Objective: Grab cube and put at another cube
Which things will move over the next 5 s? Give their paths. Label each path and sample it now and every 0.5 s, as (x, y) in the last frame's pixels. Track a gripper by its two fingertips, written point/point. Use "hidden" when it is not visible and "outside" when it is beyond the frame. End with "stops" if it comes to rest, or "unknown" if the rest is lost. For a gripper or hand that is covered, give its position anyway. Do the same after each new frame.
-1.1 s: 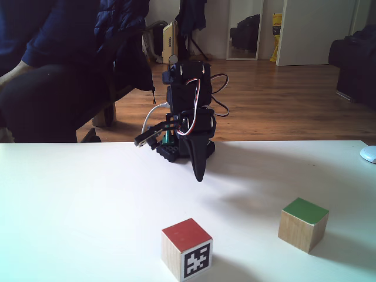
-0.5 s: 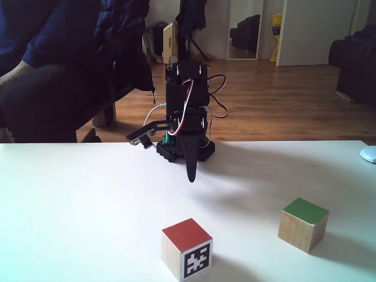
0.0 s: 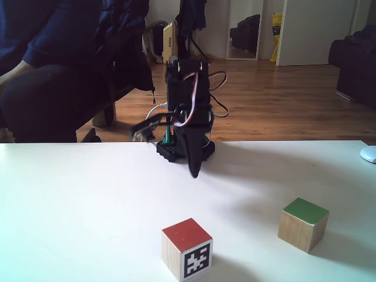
green-topped wooden cube: (303, 224) (303, 224) (303, 224) (303, 224) (303, 224) (303, 224) (303, 224) (306, 216) (297, 192) (249, 165) (198, 164)
gripper: (195, 179)/(195, 179) (227, 157)/(242, 155) (258, 150)/(301, 151) (287, 175)/(334, 191) (288, 196)/(335, 219) (280, 208)/(323, 233) (283, 223)/(319, 245) (287, 224)/(314, 241) (293, 192)/(321, 206) (239, 168)/(256, 180) (190, 165)/(194, 179)

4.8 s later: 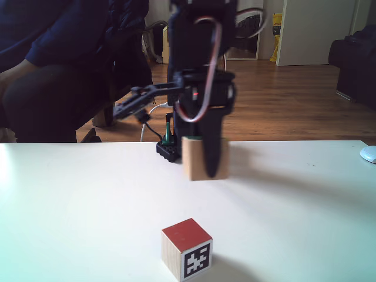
green-topped wooden cube: (205, 158) (189, 172) (186, 200) (187, 208) (187, 214) (191, 216) stops
gripper: (202, 164)/(210, 178) (188, 177)/(190, 194) (186, 201)/(187, 222) (182, 207)/(181, 229) (187, 214)/(187, 237) (190, 216)/(190, 242) (192, 217)/(193, 254) (200, 178)/(203, 206) (210, 99)/(218, 90) (194, 127)/(198, 117) (191, 172)/(191, 172)

